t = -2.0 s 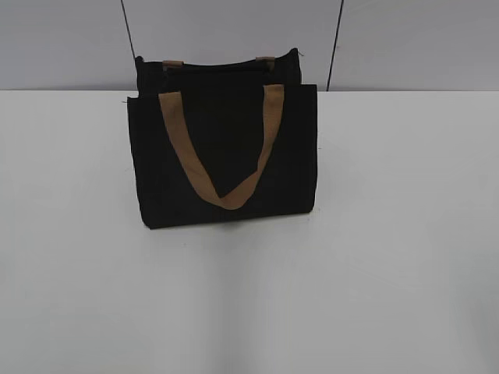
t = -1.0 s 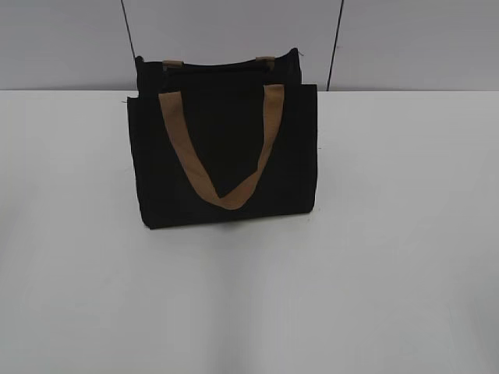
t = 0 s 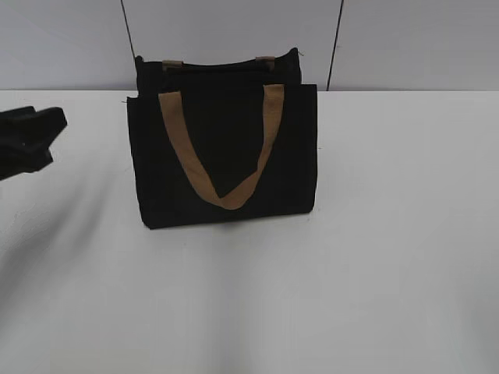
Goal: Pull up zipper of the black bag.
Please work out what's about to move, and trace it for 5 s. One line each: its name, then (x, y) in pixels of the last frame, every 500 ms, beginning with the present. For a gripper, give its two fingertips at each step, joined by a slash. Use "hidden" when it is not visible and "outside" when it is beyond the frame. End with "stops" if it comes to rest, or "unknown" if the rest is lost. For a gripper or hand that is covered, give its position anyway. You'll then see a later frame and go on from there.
metal zipper pull with ring: hidden hidden hidden hidden hidden hidden (124, 101) (107, 67) (107, 51) (110, 46) (126, 63)
robot's left gripper: (29, 110)/(54, 112) (90, 157)/(110, 161) (134, 161)/(150, 170) (146, 160)/(160, 171) (148, 143)/(161, 153) (155, 152)/(165, 160) (151, 156)/(152, 156) (98, 84)/(98, 84) (101, 67)/(102, 68) (101, 66)/(102, 66) (96, 58)/(97, 59)

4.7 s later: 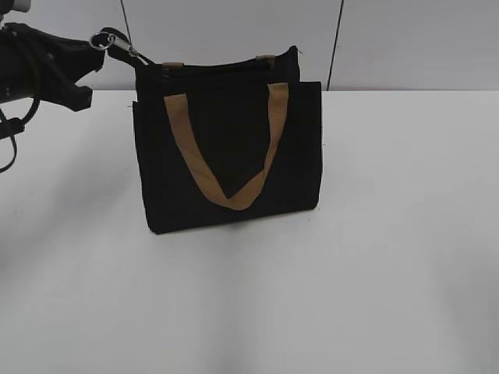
metal zipper pull with ring: (109, 42) (137, 77) (137, 77) (137, 77) (136, 76) (136, 76) (136, 76) (136, 78) (136, 80) stops
robot's right gripper: outside outside (438, 113)/(467, 75) (328, 127)/(347, 85) (196, 101)/(214, 75) (140, 83)/(163, 66) (122, 101)/(147, 89) (126, 86)/(146, 80) (128, 86)/(144, 79) (134, 97)/(146, 90) (137, 98)/(145, 92)

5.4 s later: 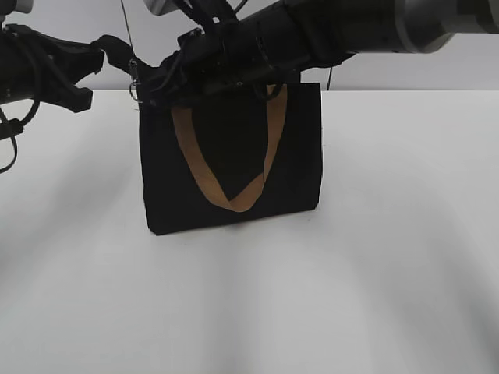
metal zipper pull with ring: (136, 83) (138, 78) (133, 81) (144, 60) (167, 56) (198, 61) (240, 59) (266, 62) (256, 76) stops
robot's left gripper: (99, 56)/(100, 56) (95, 64)/(96, 65) (90, 74)/(90, 74) (89, 77)/(90, 77) (80, 88)/(81, 88) (72, 100)/(73, 101) (69, 103)/(70, 103) (64, 99)/(69, 101) (31, 111)/(72, 116) outside outside
robot's right gripper: (144, 98)/(144, 98) (147, 85)/(147, 85) (142, 87)/(142, 87) (144, 62)/(144, 62) (184, 49)/(184, 49) (215, 60)/(215, 60) (283, 48)/(283, 48) (258, 63)/(264, 61) (284, 96)/(312, 86) (329, 101)/(363, 92) (427, 130)/(468, 115)

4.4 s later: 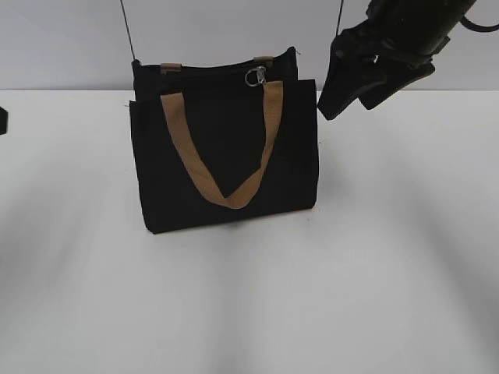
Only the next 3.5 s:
robot's left gripper: outside/(13, 121) outside outside stops
robot's right gripper: (322, 112)/(356, 103) (381, 86)/(422, 77) outside outside stops

